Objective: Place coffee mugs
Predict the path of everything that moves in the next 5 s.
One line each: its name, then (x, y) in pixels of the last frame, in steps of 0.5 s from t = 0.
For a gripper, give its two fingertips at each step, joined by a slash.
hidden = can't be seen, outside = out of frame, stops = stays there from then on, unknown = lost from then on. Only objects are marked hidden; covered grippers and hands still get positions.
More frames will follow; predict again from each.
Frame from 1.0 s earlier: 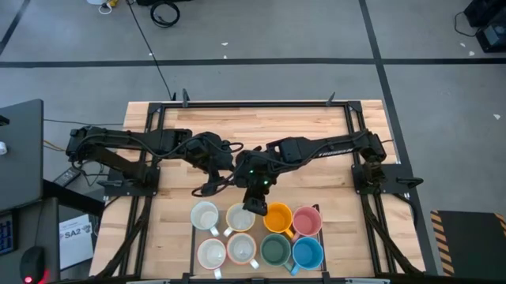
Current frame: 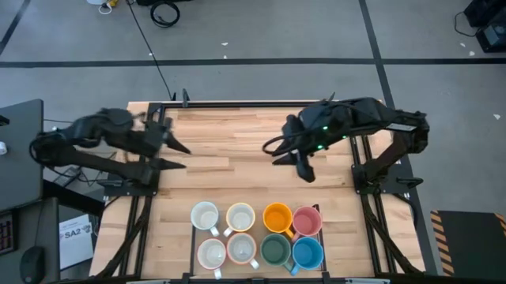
robot's left gripper: (193, 153)/(188, 167) (172, 155)/(167, 168) (181, 163)/(177, 176) (186, 167)/(183, 179) (195, 167)/(192, 179) (198, 165)/(197, 177) stops
robot's right gripper: (273, 166)/(272, 158) (293, 161)/(292, 154) (310, 156)/(309, 150) (321, 159)/(319, 154) (321, 162)/(319, 156) (316, 164)/(315, 158) stops

